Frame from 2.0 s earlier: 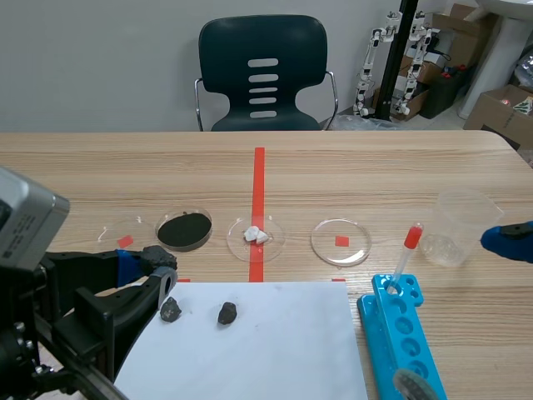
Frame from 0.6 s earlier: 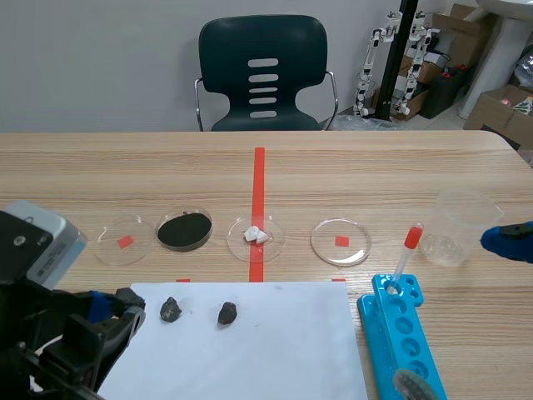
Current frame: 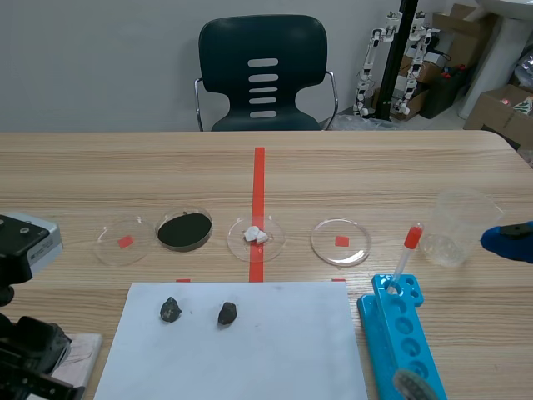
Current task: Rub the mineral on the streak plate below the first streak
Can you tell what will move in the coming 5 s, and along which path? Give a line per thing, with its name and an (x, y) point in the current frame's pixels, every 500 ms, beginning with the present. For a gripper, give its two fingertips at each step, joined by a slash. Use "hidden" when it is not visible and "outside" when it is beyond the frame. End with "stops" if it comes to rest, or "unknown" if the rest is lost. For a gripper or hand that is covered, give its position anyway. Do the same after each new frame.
robot's left gripper: (51, 348)/(63, 352) (30, 386)/(44, 388) outside outside (41, 398)/(54, 398) outside outside outside outside outside outside

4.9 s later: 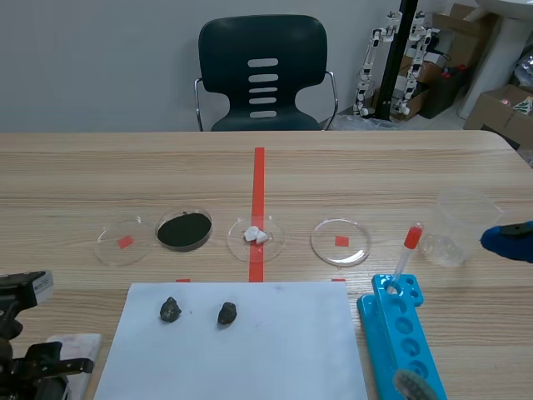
robot's left gripper: outside outside outside outside outside outside outside outside outside (68, 312)/(80, 312) (144, 267)/(154, 270)

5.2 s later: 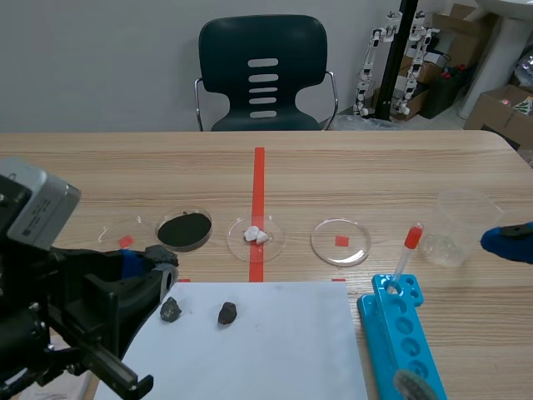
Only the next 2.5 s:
dark gray mineral: (161, 258) (171, 274) (169, 273) (167, 271) stops
robot's left gripper: (164, 268)/(174, 274) (164, 278)/(174, 287) stops

